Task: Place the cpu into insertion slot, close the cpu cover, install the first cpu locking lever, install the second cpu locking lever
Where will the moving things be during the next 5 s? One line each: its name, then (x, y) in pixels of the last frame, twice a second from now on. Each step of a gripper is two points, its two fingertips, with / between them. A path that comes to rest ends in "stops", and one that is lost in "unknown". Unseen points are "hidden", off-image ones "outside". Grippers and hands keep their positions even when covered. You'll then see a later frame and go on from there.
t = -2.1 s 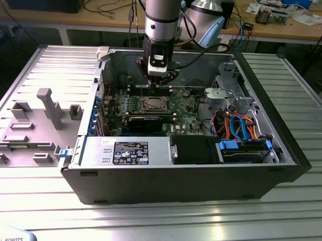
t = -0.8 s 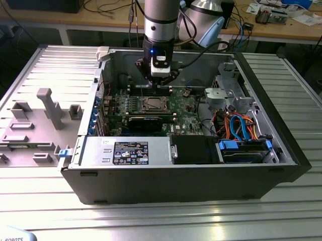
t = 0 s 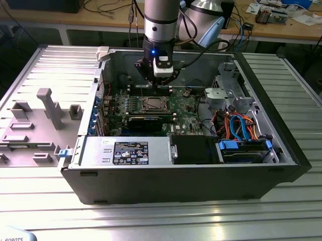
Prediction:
gripper: (155, 92)/(155, 92) (155, 92)/(155, 92) (155, 92)/(155, 92) (155, 92)/(155, 92) (155, 92)/(155, 92) (155, 92)/(155, 92) (155, 92)/(155, 92) (155, 92)/(155, 92) (154, 92)/(154, 92) (151, 92)/(150, 92) (148, 92)/(147, 92)

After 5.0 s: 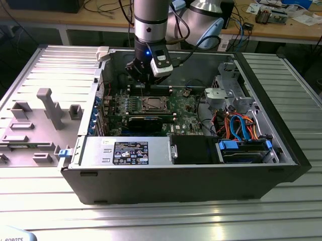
gripper: (148, 92)/(147, 92) (148, 93)/(148, 93) (148, 93)/(148, 93) (148, 93)/(148, 93) (147, 93)/(147, 93) (144, 93)/(143, 93) (140, 93)/(140, 93) (139, 93)/(139, 93) (139, 93)/(138, 93) (137, 93)/(136, 93) (136, 92)/(135, 92)

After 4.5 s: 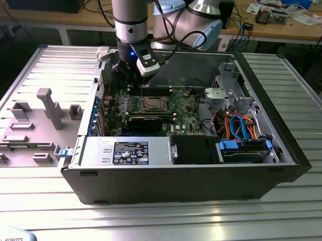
metal cpu locking lever: (141, 90) (141, 90) (141, 90) (141, 90) (141, 90) (141, 90) (141, 90) (141, 90) (141, 90) (149, 91) (152, 92)
gripper: (137, 93)/(136, 93) (136, 92)/(135, 92) (136, 91)/(135, 91) (136, 91)/(135, 91) (136, 91)/(135, 91) (136, 91)/(135, 91) (136, 90)/(136, 90) (136, 88)/(136, 88) (136, 87)/(136, 87) (144, 86)/(144, 86) (145, 86)/(144, 86)

